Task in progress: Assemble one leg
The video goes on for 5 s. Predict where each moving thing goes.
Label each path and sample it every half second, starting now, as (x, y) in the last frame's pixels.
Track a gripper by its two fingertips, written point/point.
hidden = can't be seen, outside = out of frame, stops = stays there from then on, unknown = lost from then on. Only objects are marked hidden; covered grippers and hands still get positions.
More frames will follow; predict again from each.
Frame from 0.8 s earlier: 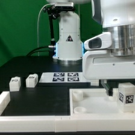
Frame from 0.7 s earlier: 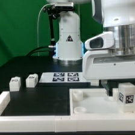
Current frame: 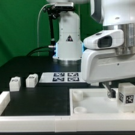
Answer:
white table leg with markers: (127, 98) (125, 98) (123, 97) (126, 98) stops
gripper: (114, 97)/outside (118, 96)/(131, 95) (119, 94)/(129, 96) (121, 94)/(127, 97) (117, 92)/outside (114, 95)/outside (114, 97)/outside (120, 96)/(132, 95) (119, 95)/(131, 96) (123, 94)/(131, 97) (121, 92)/(134, 99)

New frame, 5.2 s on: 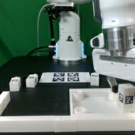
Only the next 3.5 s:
white table leg with markers: (126, 98) (126, 98) (126, 98) (126, 98) (123, 98) (116, 98) (111, 98) (111, 98)
white square tabletop: (103, 103) (103, 103) (103, 103) (102, 102) (100, 102) (96, 101) (93, 101) (93, 101)
gripper: (118, 93)/outside (112, 95)/outside (111, 98)/outside (117, 97)/(132, 96) (119, 97)/(131, 96) (110, 96)/(121, 97) (102, 94)/(122, 99) (101, 94)/(124, 99)

